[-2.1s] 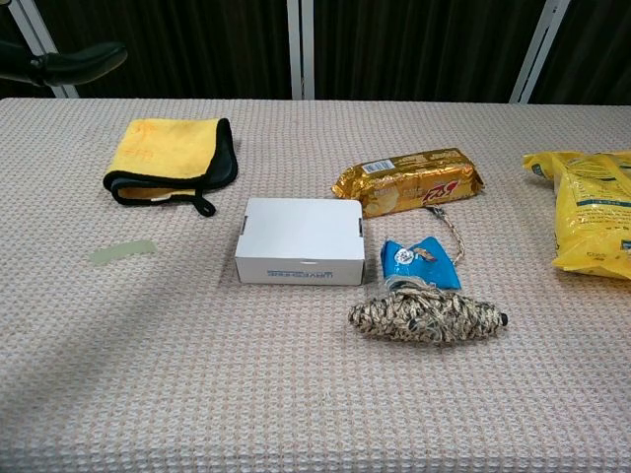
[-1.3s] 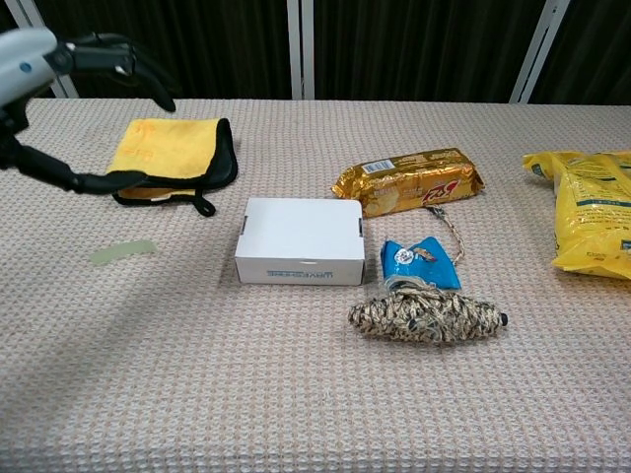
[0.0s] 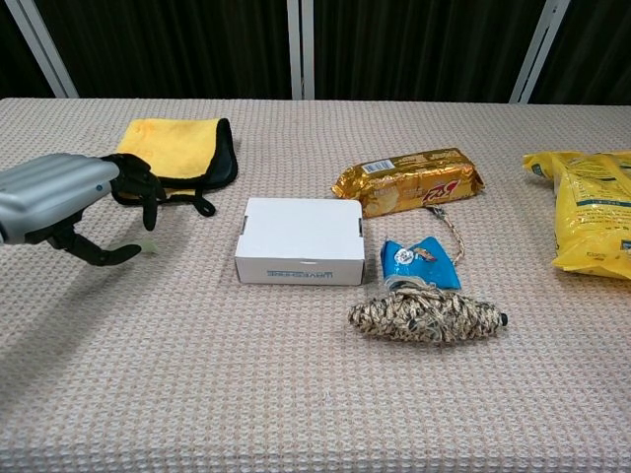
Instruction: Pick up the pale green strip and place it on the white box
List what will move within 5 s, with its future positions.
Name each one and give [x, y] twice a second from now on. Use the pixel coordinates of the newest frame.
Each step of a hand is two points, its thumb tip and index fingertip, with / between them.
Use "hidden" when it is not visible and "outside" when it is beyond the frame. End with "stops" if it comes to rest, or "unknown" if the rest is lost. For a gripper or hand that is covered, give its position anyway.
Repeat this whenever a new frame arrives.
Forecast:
pale green strip: [122, 251] [124, 250] [124, 250] [124, 250] [123, 249] [119, 245] [153, 218] [236, 201] [281, 204] [290, 216] [294, 220]
silver and black robot hand: [139, 248]/[150, 228] [135, 253]/[142, 235] [134, 255]/[139, 238] [132, 256]/[135, 240] [133, 252]/[135, 241] [130, 246]/[132, 239] [166, 221]/[169, 214] [250, 206]/[253, 199] [293, 208]/[296, 202] [298, 220]/[302, 214] [301, 217]/[322, 207]

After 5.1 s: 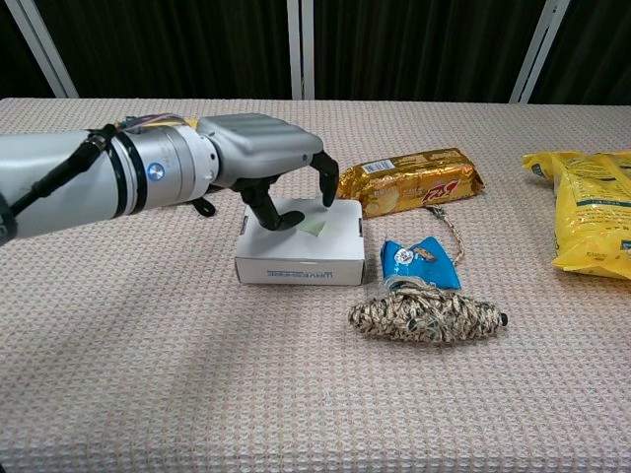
silver and black robot hand: [302, 216]/[327, 204] [295, 213]/[329, 185] [295, 219]/[314, 191] [312, 222]/[316, 213] [317, 232]/[320, 224] [326, 240]/[325, 231] [328, 237]/[325, 229] [329, 236]/[325, 229] [329, 235]/[325, 228] [325, 227]/[318, 219] [318, 233]/[313, 225]

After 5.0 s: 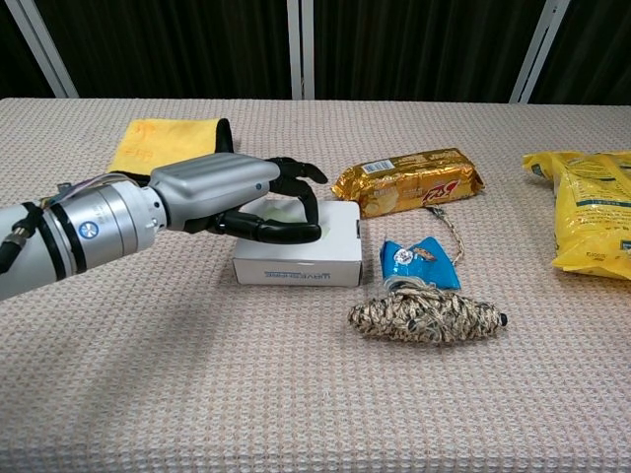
silver and black robot hand: [318, 233]/[313, 225] [311, 233]/[304, 225] [310, 233]/[303, 225] [315, 240]/[307, 231] [323, 236]/[315, 227] [330, 234]/[320, 225] [334, 238]/[323, 229] [337, 239]/[325, 230] [337, 236]/[325, 228] [333, 232]/[322, 223] [329, 232]/[320, 222]

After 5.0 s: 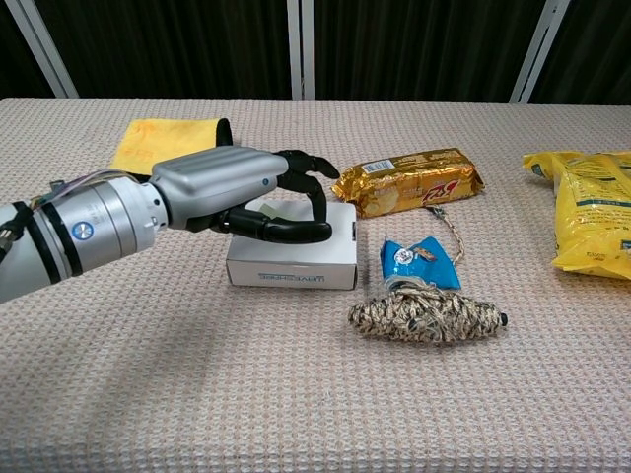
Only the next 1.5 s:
silver and black robot hand: [329, 232]/[320, 222] [326, 239]/[317, 230] [260, 201]/[263, 182] [162, 142]/[183, 108]

